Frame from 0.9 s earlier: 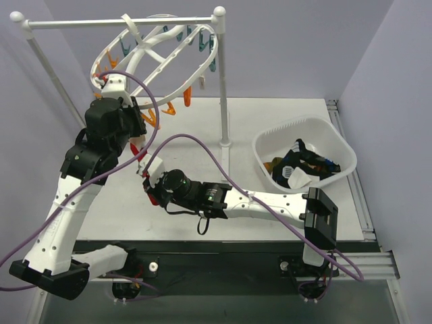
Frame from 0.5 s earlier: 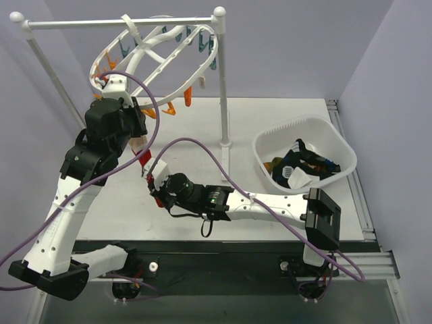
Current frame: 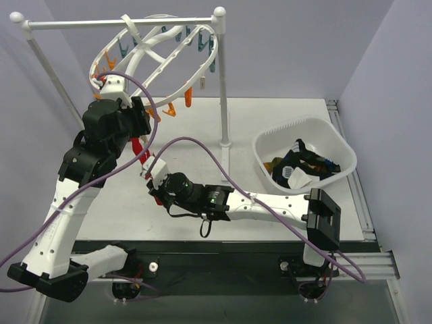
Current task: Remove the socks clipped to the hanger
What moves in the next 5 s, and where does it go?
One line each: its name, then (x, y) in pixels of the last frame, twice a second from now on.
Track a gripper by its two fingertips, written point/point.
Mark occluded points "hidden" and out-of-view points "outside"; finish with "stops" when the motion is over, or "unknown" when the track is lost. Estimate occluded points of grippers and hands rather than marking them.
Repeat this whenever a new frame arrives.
red patterned sock: (150, 172) (150, 165) (151, 190) (216, 176) (267, 162) (277, 170) (277, 168) stops
robot's left gripper: (131, 116)/(148, 114) (132, 115)/(145, 114) (136, 114)/(143, 113) (139, 114)/(146, 113) (144, 113)/(151, 112) (148, 111)/(154, 111) (147, 111)/(154, 110) (145, 111)/(152, 111) (131, 116)/(153, 116) (106, 125)/(123, 123) (102, 123)/(116, 116)
robot's right gripper: (151, 190)/(151, 190) (151, 183)/(151, 183) (155, 182)/(156, 182) (225, 170)/(225, 170) (280, 157)/(290, 159) (239, 159)/(257, 155) (154, 178)/(171, 165) (137, 163)/(143, 158) (144, 174)/(144, 174) (145, 173)/(145, 173) (150, 176)/(150, 176)

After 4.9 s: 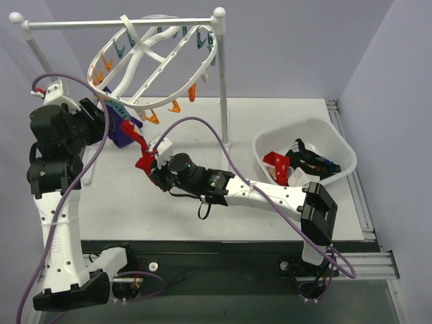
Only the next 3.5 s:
red Santa sock: (142, 153) (142, 153) (143, 155) (165, 193) (260, 156) (287, 165) (279, 169) (278, 168)
robot's left gripper: (98, 123)/(113, 116) (109, 115)/(124, 108) (121, 112)/(134, 107) (126, 108)/(130, 106) (122, 112)/(140, 107) (105, 111)/(131, 107) (186, 122)/(203, 131) (210, 181)/(221, 195)
robot's right gripper: (150, 176)/(150, 176) (150, 178)/(150, 178) (150, 178)/(150, 178) (161, 183)/(161, 183) (250, 147)/(250, 147) (284, 154)/(294, 157) (263, 167)/(285, 170) (243, 199)/(266, 197)

